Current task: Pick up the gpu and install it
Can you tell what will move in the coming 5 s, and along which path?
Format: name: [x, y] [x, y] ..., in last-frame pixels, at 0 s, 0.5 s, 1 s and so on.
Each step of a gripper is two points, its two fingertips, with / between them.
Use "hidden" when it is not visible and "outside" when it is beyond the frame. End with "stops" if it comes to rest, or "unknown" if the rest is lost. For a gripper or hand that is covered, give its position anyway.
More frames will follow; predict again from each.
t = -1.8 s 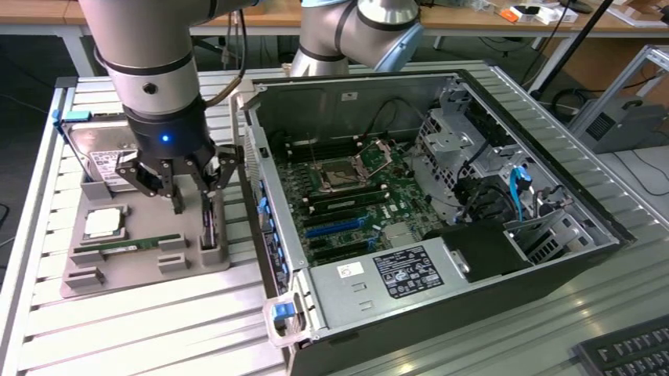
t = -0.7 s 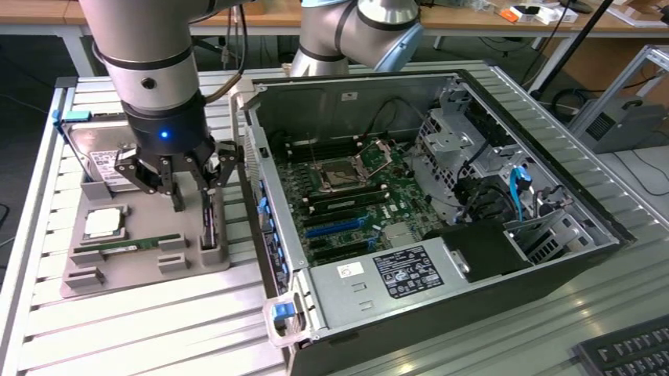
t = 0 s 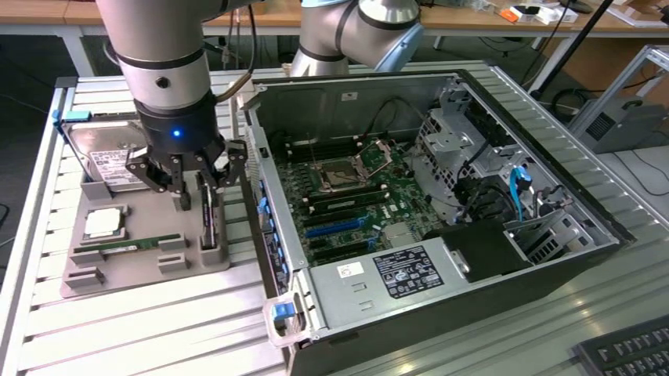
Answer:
gripper: [214, 202]/[189, 205] [221, 197]/[197, 200] [220, 190]/[196, 192] [220, 189]/[196, 192] [218, 190]/[194, 192] [217, 192]/[194, 195] [218, 194]/[194, 197] [218, 196]/[195, 199] [218, 198]/[195, 201] stops

